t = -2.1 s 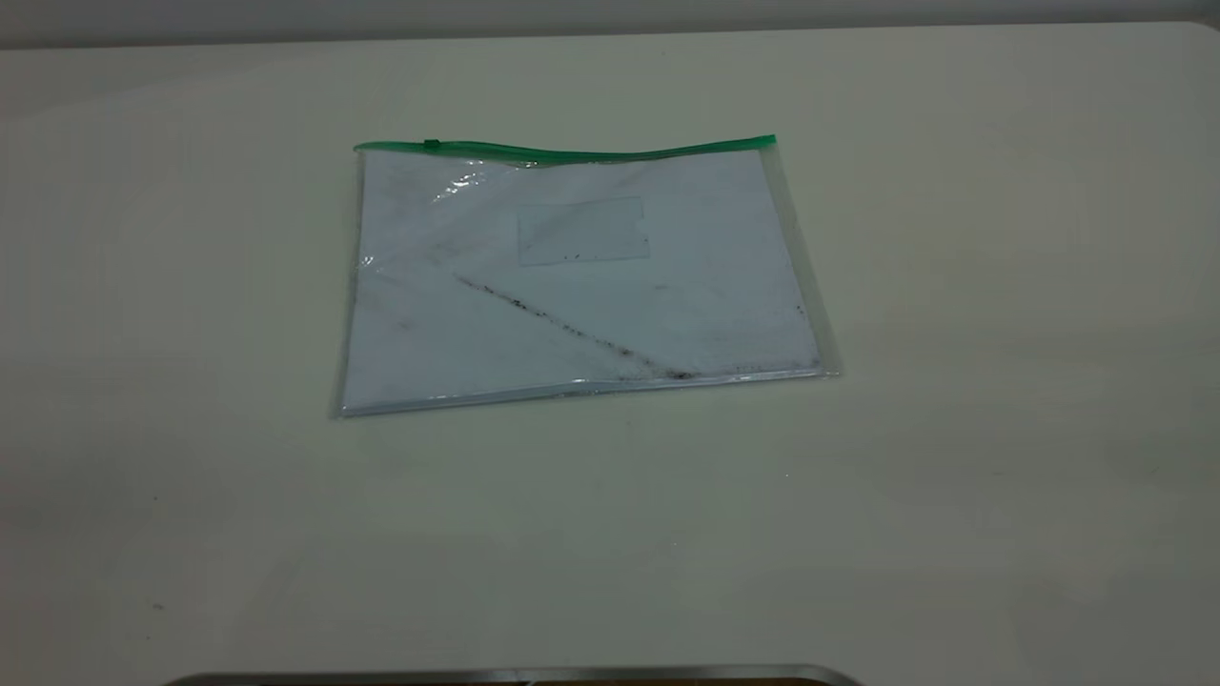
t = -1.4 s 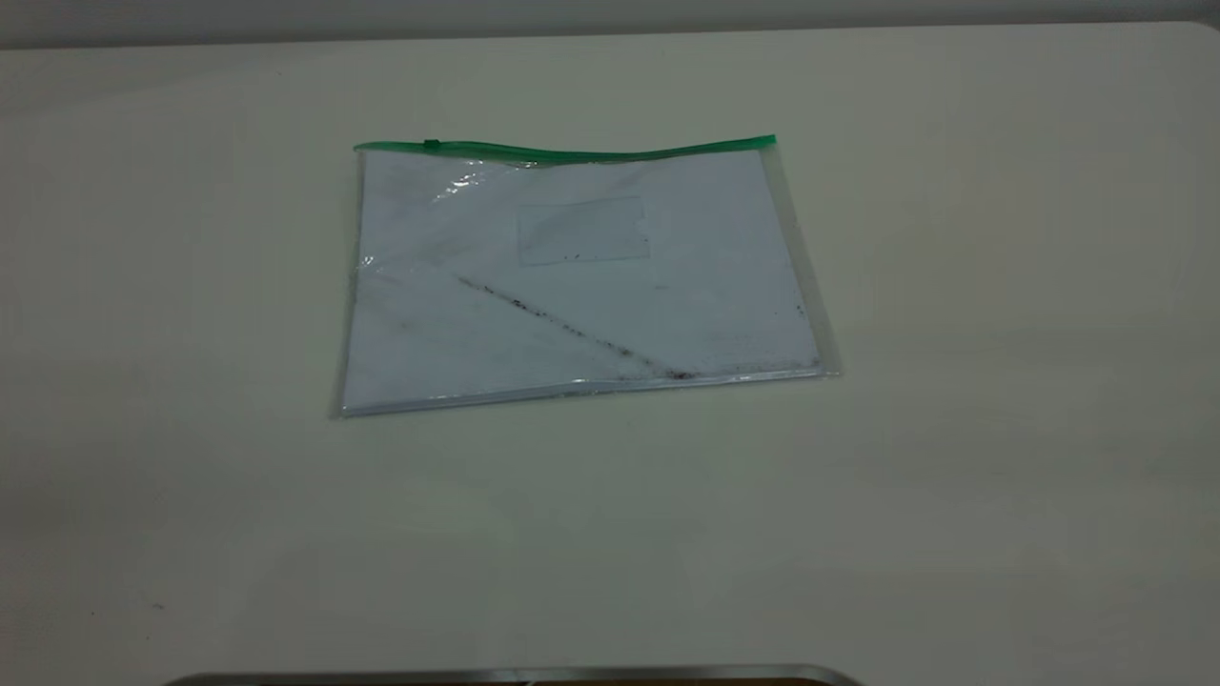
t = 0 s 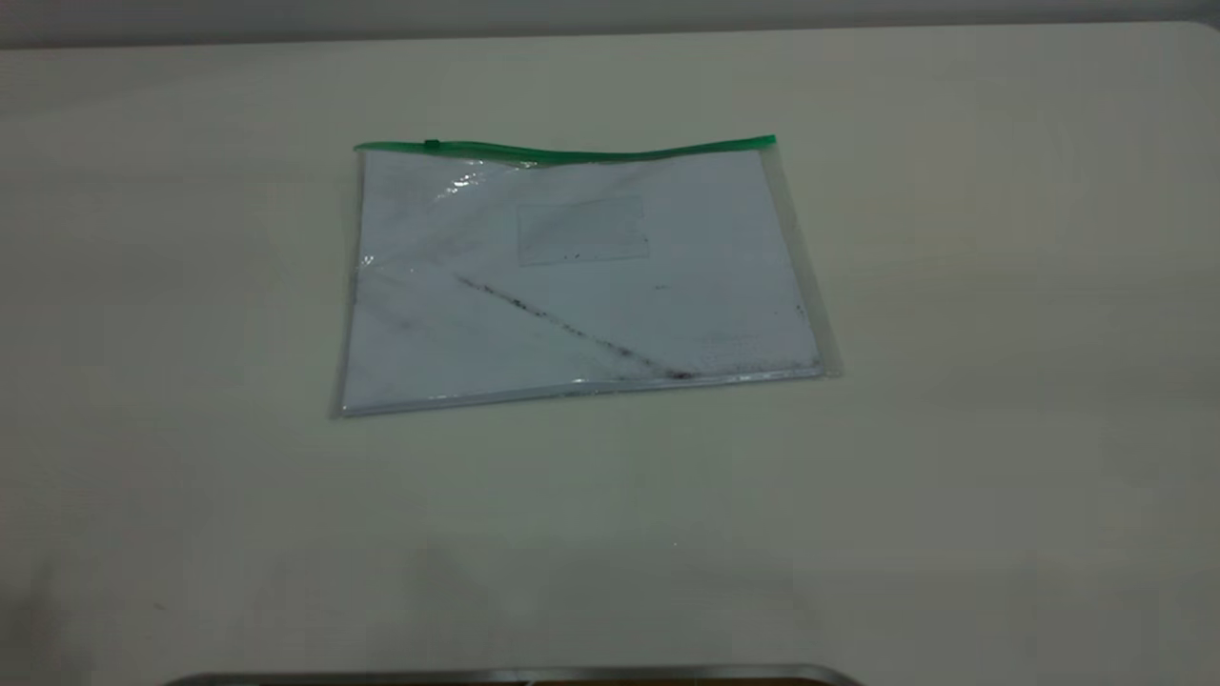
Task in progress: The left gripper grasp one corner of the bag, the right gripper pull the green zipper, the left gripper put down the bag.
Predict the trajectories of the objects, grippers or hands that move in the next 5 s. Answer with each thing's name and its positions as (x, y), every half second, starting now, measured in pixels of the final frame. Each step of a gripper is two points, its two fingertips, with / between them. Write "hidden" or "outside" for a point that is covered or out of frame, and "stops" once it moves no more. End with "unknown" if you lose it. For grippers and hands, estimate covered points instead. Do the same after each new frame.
clear document bag with green zipper: (581, 274) (581, 274) (581, 274) (581, 274) (581, 274) (581, 274) (581, 273) (581, 271) (588, 257) (608, 244) (682, 326)
robot's left gripper: outside outside (95, 57)/(182, 38) (240, 49)/(305, 36) (308, 150)/(361, 133) (330, 200)/(377, 189) (378, 182)/(417, 171) (401, 201)/(428, 194) (429, 171)/(431, 172) (492, 88)/(491, 91) (597, 137)/(595, 142)
robot's right gripper: outside outside outside outside outside outside outside outside outside outside (913, 3)/outside

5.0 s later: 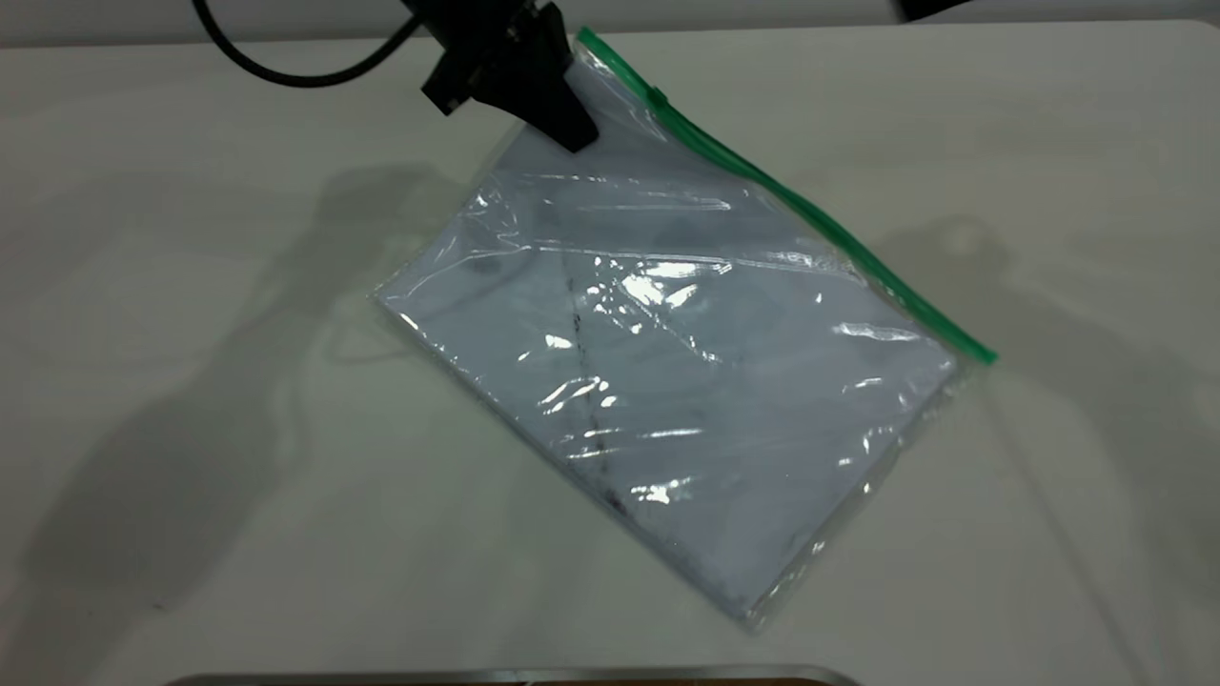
clear document bag with green zipper: (682, 326) (716, 368) (749, 366) (774, 354) (773, 353) (771, 351) (766, 341) (734, 304) (710, 279) (676, 279) (633, 286)
robot's left gripper: (597, 137)/(595, 142) (657, 163)/(655, 167) (702, 156)/(700, 161) (732, 141)/(730, 147) (731, 141)/(729, 147) (732, 138)/(730, 144) (719, 132)/(717, 137) (692, 110)/(691, 114) (670, 80)/(669, 85) (563, 41)/(562, 45) (539, 66)/(538, 70)
robot's right gripper: (913, 3)/outside (748, 95)/(785, 72) (737, 116)/(771, 94) (736, 115)/(767, 95) (745, 131)/(761, 122) (763, 130)/(783, 118) (770, 124)/(774, 122) (771, 122)/(774, 121) (792, 148)/(795, 147) (865, 244)/(868, 242) (917, 320)/(920, 319)

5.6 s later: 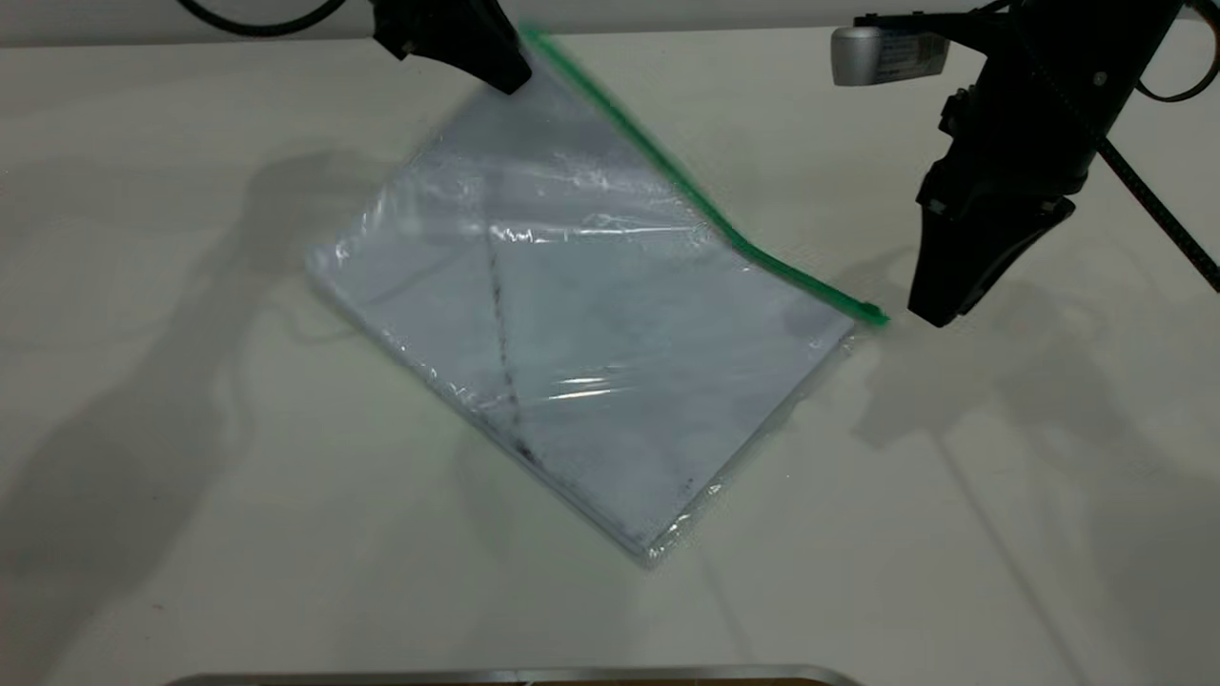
robot's left gripper: (531, 75)/(529, 85) outside/(504, 28) outside outside outside outside outside outside outside outside outside
robot's right gripper: (924, 317)/(940, 309) (874, 211)/(918, 189) outside outside outside outside outside outside outside outside outside

